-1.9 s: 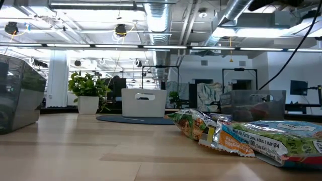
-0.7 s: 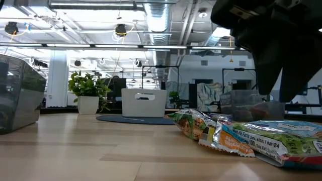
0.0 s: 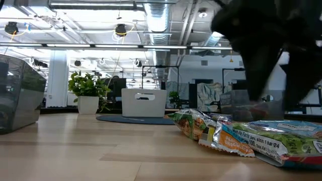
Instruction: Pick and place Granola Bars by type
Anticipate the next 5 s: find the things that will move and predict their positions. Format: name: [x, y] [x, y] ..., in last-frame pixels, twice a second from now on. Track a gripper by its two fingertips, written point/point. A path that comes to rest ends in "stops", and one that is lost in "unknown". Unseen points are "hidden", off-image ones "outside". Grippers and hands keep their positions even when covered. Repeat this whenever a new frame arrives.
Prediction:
blue granola bar: [291, 129] [291, 129] [292, 129] [290, 126] [255, 101] [177, 48] [150, 49] [147, 67] [146, 77] hidden hidden
robot's right gripper: [254, 99]/[286, 109] [271, 131]/[310, 138] [287, 142]/outside [299, 141]/[312, 142] [264, 115]/[268, 116] [166, 45]/[169, 48] [144, 50]/[146, 52] [143, 58]/[144, 59] [140, 77]/[141, 78] [140, 76]/[147, 82] [158, 38]/[163, 45]

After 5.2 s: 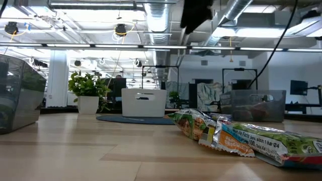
orange and green granola bar: [210, 131] [210, 131] [210, 131] [210, 131] [210, 131] [210, 131] [211, 131] [211, 131] [214, 123] [224, 108] [205, 81]
green and red granola bar: [277, 142] [277, 142] [277, 142] [277, 142] [277, 142] [277, 142] [277, 142] [278, 142] [281, 141] [280, 138] [280, 136]
robot's left gripper: outside outside outside [165, 27]/[156, 18] [188, 70]/[173, 66] [199, 88]/[184, 92] [198, 114]/[180, 121] [196, 120]/[180, 126] [180, 128]/[170, 131] [180, 123]/[175, 124] [172, 89]/[167, 87]
robot's right gripper: [181, 29]/[185, 35] [221, 19]/[226, 23] [259, 10]/[263, 14] [293, 19]/[297, 22] outside outside outside outside outside outside outside

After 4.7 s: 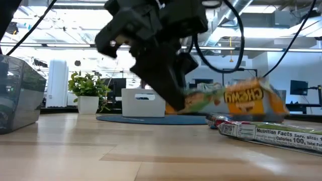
orange and green granola bar: [229, 101] [181, 65] [106, 40] [69, 8] [33, 51] [13, 89] hidden hidden hidden hidden hidden
robot's left gripper: [187, 109]/[183, 109] [156, 70]/[150, 68] [86, 44]/[78, 39] [65, 6]/[57, 1] [14, 47]/[4, 44] outside outside outside [44, 21]/[26, 12] outside outside
robot's right gripper: outside [320, 52]/outside [313, 54]/[315, 56] [309, 54]/[310, 55] [279, 57]/[283, 58] [265, 60]/[268, 61] [257, 61]/[261, 63] [247, 55]/[251, 59] [245, 44]/[251, 54] [241, 48]/[257, 63] [249, 98]/[273, 110]

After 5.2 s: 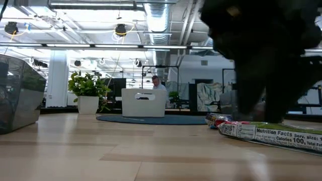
green and red granola bar: [280, 136] [290, 135] [300, 133] [306, 131] [299, 130] [315, 133] [314, 133] stops
robot's right gripper: [245, 110]/[269, 120] [259, 145]/[283, 150] [287, 154]/[302, 154] [298, 140]/[303, 137] [293, 138]/[298, 132] outside [298, 115]/[306, 113] outside outside outside outside

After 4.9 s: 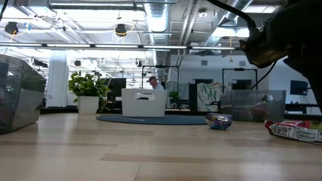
green and red granola bar: [312, 133] [311, 133] [309, 131] [295, 110] [273, 78] [257, 48] [236, 47] [237, 52] [246, 73] [250, 97] [251, 106]
robot's right gripper: outside outside outside outside [281, 87]/[281, 90] [246, 50]/[247, 52] [240, 47]/[240, 46] [231, 49]/[232, 48] [243, 71]/[245, 70] [251, 87]/[254, 86] [236, 82]/[244, 81]

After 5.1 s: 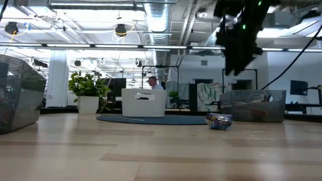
purple granola bar: [219, 121] [219, 121] [200, 121] [157, 120] [134, 121] [134, 121] [134, 121] [134, 121] [134, 121] [124, 119] [126, 115]
robot's left gripper: outside outside [96, 3]/outside [99, 17]/[103, 13] [113, 23]/[108, 15] [139, 75]/[130, 72] [145, 99]/[136, 99] [145, 110]/[134, 111] [143, 111]/[131, 113] [136, 122]/[123, 123] [131, 123]/[124, 124]
robot's right gripper: [228, 76]/[236, 76] [231, 79]/[233, 81] [246, 127]/[246, 122] [184, 90]/[186, 92] [227, 98]/[223, 97] [248, 54]/[249, 60] outside/[278, 4] outside/[274, 15] [268, 2]/[271, 18] stops

